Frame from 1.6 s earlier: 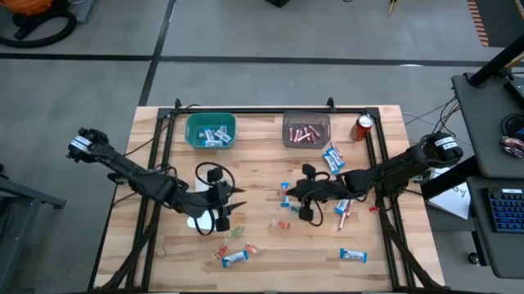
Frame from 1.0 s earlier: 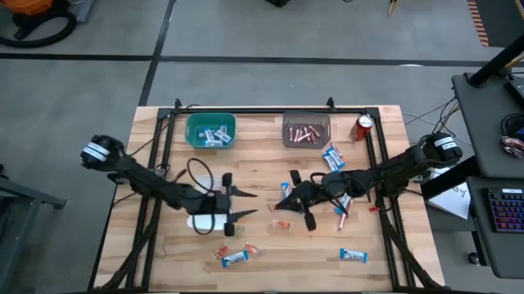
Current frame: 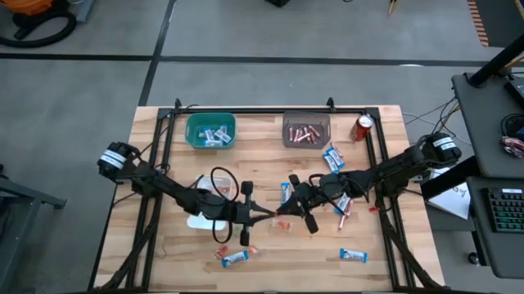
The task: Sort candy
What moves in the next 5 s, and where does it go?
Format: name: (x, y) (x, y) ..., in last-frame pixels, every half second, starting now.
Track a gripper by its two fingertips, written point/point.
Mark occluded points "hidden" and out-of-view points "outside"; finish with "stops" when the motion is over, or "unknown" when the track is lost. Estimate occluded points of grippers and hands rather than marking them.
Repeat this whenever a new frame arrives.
orange wrapped candy: (275, 216) hidden hidden hidden hidden (204, 216) stops
blue wrapped candy bar: (343, 204) (343, 204) (343, 204) (343, 204) (343, 204) (343, 204) (343, 204) hidden hidden hidden (309, 201)
robot's left gripper: (275, 214)/(275, 215) (258, 210)/(258, 210) (215, 199)/(215, 199) (209, 200)/(210, 204) (225, 199)/(225, 204) (251, 205)/(250, 210) (251, 206)/(250, 210) (252, 206)/(251, 210) (253, 206)/(252, 211) (257, 206)/(256, 211) (264, 209)/(263, 214)
robot's right gripper: (277, 212)/(277, 211) (278, 210)/(276, 200) (278, 208)/(277, 198) (279, 208)/(279, 198) (290, 206)/(293, 200) (332, 196)/(338, 191) (348, 205)/(347, 195) (349, 203)/(345, 194) (347, 204)/(342, 196) (343, 200)/(342, 199) (313, 204)/(313, 203)

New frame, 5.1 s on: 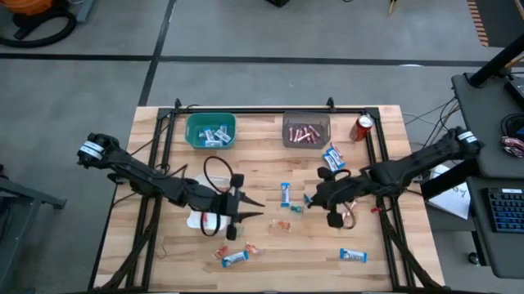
blue wrapped candy bar: (309, 201) (303, 205) (297, 208) (294, 210) (294, 210) (290, 205) (279, 192) hidden hidden hidden hidden
robot's left gripper: (264, 207)/(264, 212) (277, 208)/(276, 213) (289, 202)/(288, 212) (300, 210)/(297, 222) (301, 212)/(301, 213) (297, 209)/(297, 209) (275, 183)/(275, 184) (242, 137)/(242, 137) (221, 119)/(221, 119) (216, 117)/(219, 120) (217, 124)/(221, 127)
robot's right gripper: (307, 204)/(307, 204) (293, 208)/(293, 207) (292, 214)/(292, 214) (293, 216)/(293, 215) (293, 214)/(292, 214) (291, 209)/(290, 203) (291, 196)/(292, 186) (292, 195)/(293, 186) (294, 195)/(295, 187) stops

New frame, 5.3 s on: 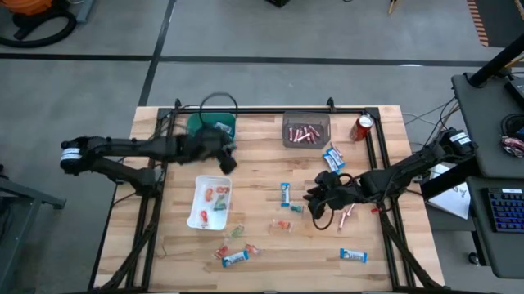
blue wrapped candy bar: (331, 163) (331, 163) hidden hidden hidden hidden hidden hidden hidden (302, 189) (295, 205)
robot's left gripper: (233, 142)/(236, 146) (252, 172)/(253, 178) (258, 175)/(259, 181) (258, 175)/(259, 181) (258, 174)/(259, 180) (258, 174)/(259, 180) (258, 174)/(259, 180) (259, 174)/(261, 180) (259, 183)/(260, 189) (273, 193)/(273, 199) (284, 198)/(283, 209)
robot's right gripper: (304, 196)/(307, 192) (316, 189)/(319, 187) (328, 175)/(332, 173) (331, 166)/(335, 164) (327, 164)/(335, 160) (328, 165)/(336, 161) (329, 170)/(336, 165) (330, 168)/(331, 167) (323, 172)/(324, 171) (305, 193)/(305, 192) (298, 208)/(298, 207)

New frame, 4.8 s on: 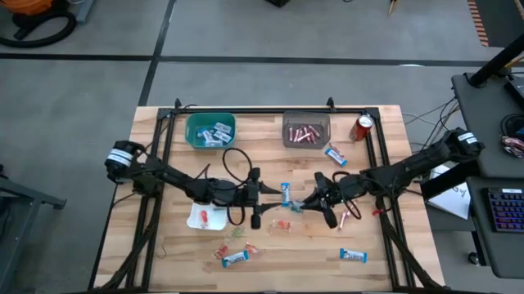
blue wrapped candy bar: (296, 205) (294, 206) (294, 205) hidden hidden hidden hidden hidden hidden hidden (218, 132)
robot's left gripper: (282, 195)/(282, 203) (285, 195)/(285, 207) (288, 197)/(288, 204) (292, 202)/(292, 202) (277, 182)/(277, 182) (225, 135)/(225, 135) (213, 124)/(213, 124) (211, 123)/(213, 124) (210, 126)/(214, 128) (214, 129)/(220, 134) (231, 149)/(237, 157)
robot's right gripper: (300, 206)/(300, 205) (298, 208)/(298, 206) (297, 206)/(297, 205) (297, 207)/(297, 204) (296, 202)/(296, 193) (296, 201)/(296, 192) (296, 201)/(296, 192) (296, 201)/(296, 193) (297, 201)/(298, 194) (299, 202)/(302, 195) (311, 203)/(316, 198)

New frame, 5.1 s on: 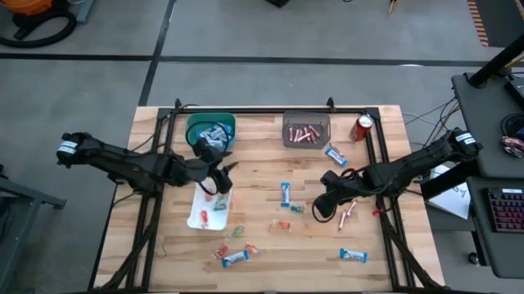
pink candy roll: (351, 207) (351, 207) (351, 207) hidden hidden hidden (332, 176) hidden hidden hidden hidden
robot's left gripper: (232, 153)/(237, 161) (235, 156)/(239, 164) (236, 159)/(241, 167) (234, 154)/(239, 163) (234, 154)/(239, 162) (234, 155)/(239, 162) (239, 157)/(244, 165) (243, 161)/(248, 169) stops
robot's right gripper: (317, 205)/(323, 200) (349, 207)/(356, 203) (351, 204)/(358, 201) (352, 210)/(360, 208) (349, 208)/(355, 207) (349, 204)/(350, 204) (334, 179)/(334, 179) (311, 164)/(311, 164) (306, 130)/(306, 130) (323, 121)/(323, 121) (322, 122)/(324, 121)

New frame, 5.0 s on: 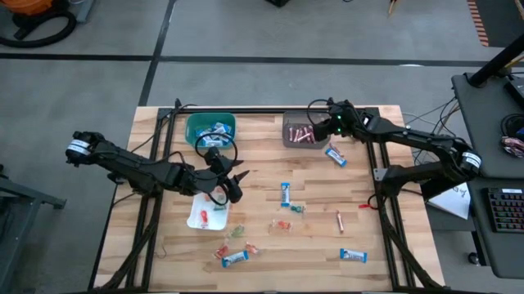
robot's left gripper: (244, 162)/(249, 170) (245, 163)/(249, 171) (263, 189)/(264, 199) (276, 215)/(274, 225) (282, 226)/(279, 235) (283, 222)/(281, 231) (283, 223)/(282, 230) (282, 226)/(282, 227) (270, 219)/(269, 219) (218, 203)/(218, 203) (209, 201)/(210, 202)
robot's right gripper: (322, 122)/(324, 121) (319, 123)/(326, 120) (308, 149)/(312, 143) (310, 196)/(312, 188) (317, 217)/(318, 208) (312, 222)/(314, 213) (309, 223)/(311, 214) stops

